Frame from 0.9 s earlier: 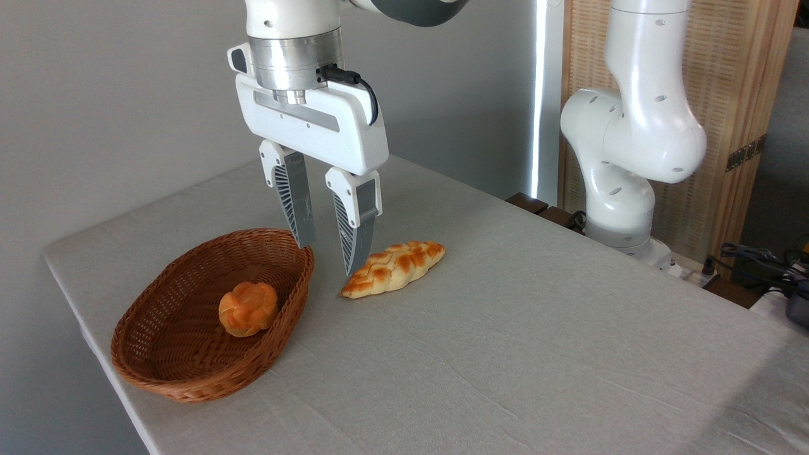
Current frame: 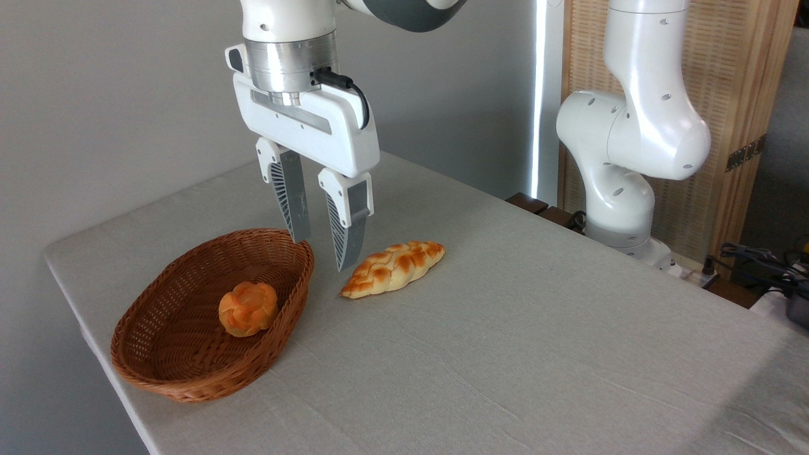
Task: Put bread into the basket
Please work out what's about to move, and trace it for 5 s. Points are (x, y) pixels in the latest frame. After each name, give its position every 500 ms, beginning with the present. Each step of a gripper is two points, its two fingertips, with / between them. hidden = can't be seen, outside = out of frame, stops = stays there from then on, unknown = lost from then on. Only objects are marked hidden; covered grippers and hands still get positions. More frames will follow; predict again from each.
long braided bread loaf: (393, 269) (393, 269) (393, 269) (393, 269) (393, 269) (383, 262) (374, 255) (364, 248) (311, 259) (257, 271) (240, 272)
robot gripper: (297, 244)/(341, 273) (296, 241)/(340, 271) (296, 239)/(339, 269) (336, 236)/(369, 263) (368, 250)/(397, 276) (362, 247)/(387, 269) (356, 244)/(378, 262) (350, 240)/(368, 255) (293, 252)/(324, 267) (236, 263)/(279, 279) (214, 266)/(267, 282)

